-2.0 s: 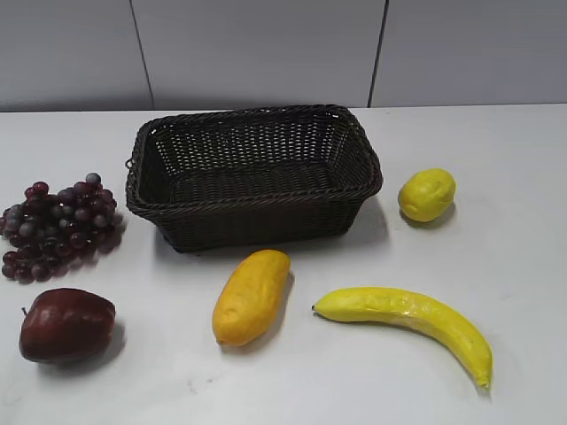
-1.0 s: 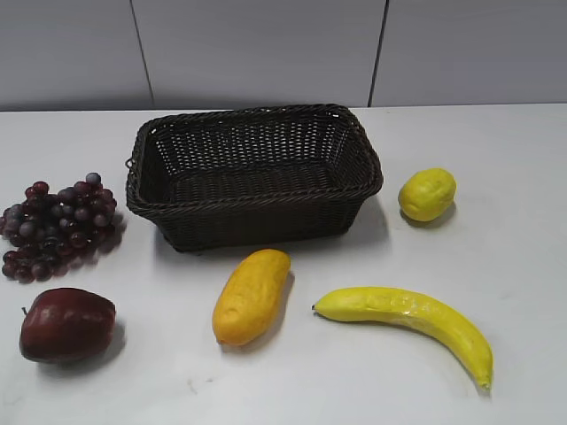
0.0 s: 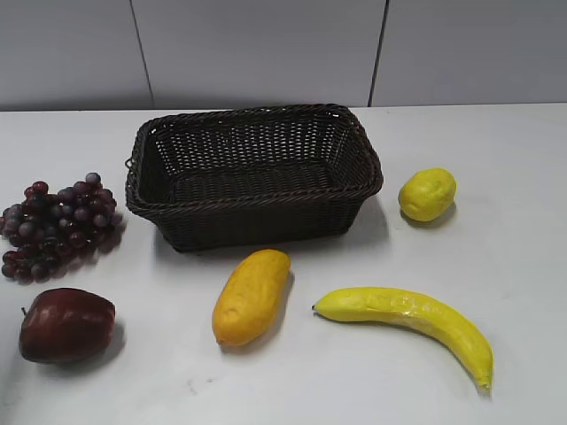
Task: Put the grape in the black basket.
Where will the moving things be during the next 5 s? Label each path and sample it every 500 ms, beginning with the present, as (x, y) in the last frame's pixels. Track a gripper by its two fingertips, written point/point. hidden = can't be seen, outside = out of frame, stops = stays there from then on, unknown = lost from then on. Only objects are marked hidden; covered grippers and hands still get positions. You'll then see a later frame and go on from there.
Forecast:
bunch of dark purple grapes: (58, 227) (58, 227) (60, 228) (65, 230) (65, 223) (55, 187) (43, 127) (31, 67) (31, 34) (159, 40) (239, 68)
robot's left gripper: outside outside/(6, 195) (4, 224)/(40, 233) (22, 245)/(48, 250) (23, 238)/(32, 240) outside outside outside outside outside outside

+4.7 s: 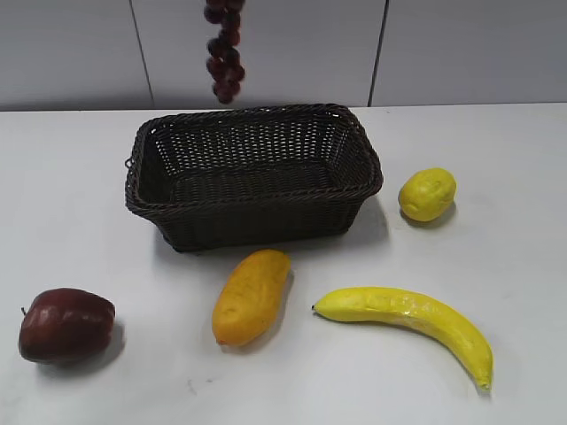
bunch of dark purple grapes: (225, 44) (250, 86) (276, 128) (295, 164) (293, 175) (291, 177) stops
robot's left gripper: outside outside (266, 104)/(271, 106) (266, 171)/(270, 173) (247, 175)/(281, 190) (201, 91)/(240, 102) (100, 45)/(141, 46) outside outside outside outside

